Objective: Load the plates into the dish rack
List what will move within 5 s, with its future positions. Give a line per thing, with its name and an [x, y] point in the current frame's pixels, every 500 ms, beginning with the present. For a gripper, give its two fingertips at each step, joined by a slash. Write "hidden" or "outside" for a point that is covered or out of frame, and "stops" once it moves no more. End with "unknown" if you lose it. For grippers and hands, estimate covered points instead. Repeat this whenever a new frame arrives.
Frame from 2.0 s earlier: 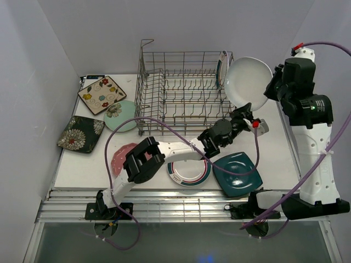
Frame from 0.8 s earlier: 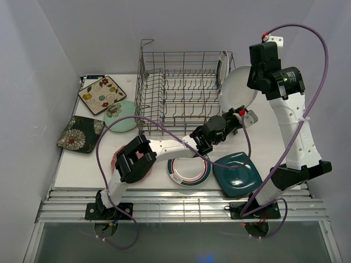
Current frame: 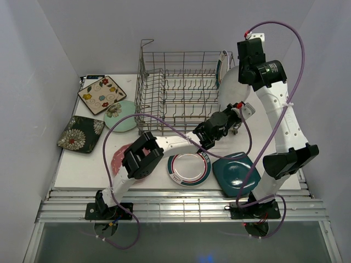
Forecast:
plain white plate: [234, 90] [233, 89] [231, 90] [229, 91] [229, 92] [229, 94] [229, 97] [229, 100] [230, 102] stops
left gripper: [235, 102]/[239, 105] [231, 101]/[236, 104] [228, 101]/[234, 104] [227, 101]/[245, 117] [216, 99]/[236, 119] [204, 97]/[222, 115] [173, 93]/[194, 109] [161, 96]/[182, 111] [158, 96]/[179, 110] [155, 95]/[177, 109] [138, 93]/[163, 102]
right gripper: [240, 82]/[245, 82] [237, 80]/[242, 80] [234, 80]/[239, 80] [233, 81]/[237, 81] [233, 83]/[238, 83] [234, 87]/[239, 87] [236, 93]/[241, 92] [238, 101]/[243, 99] [236, 102]/[244, 102] [232, 102]/[244, 105] [236, 116]/[248, 120]

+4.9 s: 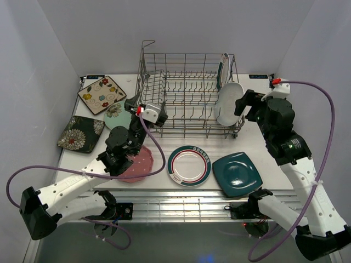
left gripper: [139, 93]/[165, 102] [131, 90]/[151, 96] [122, 87]/[137, 89] [117, 83]/[130, 83] [121, 83]/[132, 84] [126, 82]/[133, 86] [130, 78]/[136, 87] [130, 78]/[136, 87] [133, 80]/[137, 87] [136, 81]/[139, 86] [135, 80]/[139, 85]
right gripper: [236, 115]/[248, 119] [236, 123]/[246, 128] [236, 132]/[244, 137] [235, 137]/[241, 141] [234, 136]/[239, 140] [233, 136]/[238, 139] [233, 136]/[236, 138] [232, 136]/[236, 138] [232, 136]/[235, 138] [232, 134]/[235, 136] [236, 129]/[240, 132]

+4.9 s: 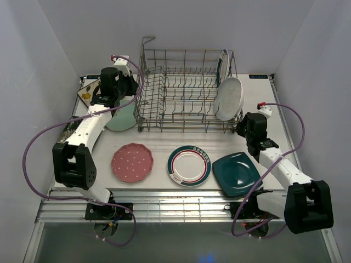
left gripper: [136, 81]/[139, 85] [132, 76]/[140, 87] [130, 81]/[142, 91] [127, 89]/[143, 98] [125, 94]/[144, 102] stops
right gripper: [236, 129]/[239, 131] [236, 129]/[243, 134] [229, 135]/[236, 142] [215, 143]/[223, 151] [204, 150]/[213, 157] [203, 152]/[211, 158] [202, 154]/[209, 159] [201, 155]/[206, 159] [200, 153]/[204, 156] stops

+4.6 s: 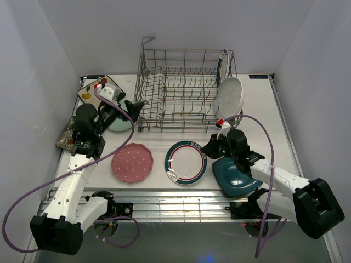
white plate with green and red rim: [186, 163] [184, 164] [182, 165] [181, 166] [181, 166] [179, 167] [182, 165] [184, 158] [185, 143] [188, 112] [194, 84]
right gripper: [200, 150]/[204, 153] [199, 152]/[203, 156] [198, 155]/[202, 159] [196, 157]/[202, 162] [195, 158]/[200, 163] [193, 157]/[198, 161] [196, 154]/[200, 158] [199, 146]/[202, 150] [200, 132]/[204, 136] [206, 106]/[209, 109] [212, 81]/[214, 85]

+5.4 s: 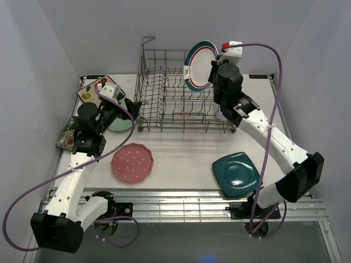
white plate with green and red rim: [201, 66] [207, 55] [212, 56] [214, 59] [213, 62] [213, 65] [211, 67] [210, 69] [212, 68] stops
right gripper: [212, 63]/[215, 66] [206, 51]/[210, 53] [210, 50]/[215, 52] [213, 51]/[217, 53] [212, 55]/[217, 56] [212, 58]/[217, 59] [210, 61]/[215, 62] [208, 64]/[213, 65] [210, 61]/[216, 63] [208, 59]/[217, 61] [205, 58]/[215, 58]

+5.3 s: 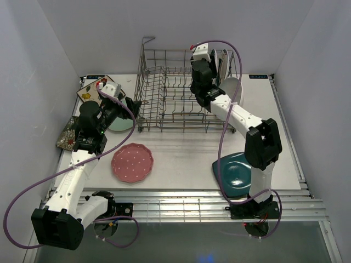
left gripper: [124, 93]/[141, 101] [135, 97]/[150, 107] [149, 103]/[163, 116] [178, 119]/[187, 135] [199, 135]/[202, 153] [209, 140]/[210, 156] [214, 146]/[215, 161] [217, 149]/[218, 165] [219, 152]/[221, 168] [220, 157]/[222, 170] [220, 161]/[222, 170]
right gripper: [203, 57]/[214, 57] [212, 76]/[225, 77] [225, 94]/[239, 97] [240, 101]/[256, 102] [246, 106]/[262, 109] [249, 109]/[265, 112] [250, 110]/[266, 113] [252, 111]/[267, 114] [253, 111]/[268, 114] stops

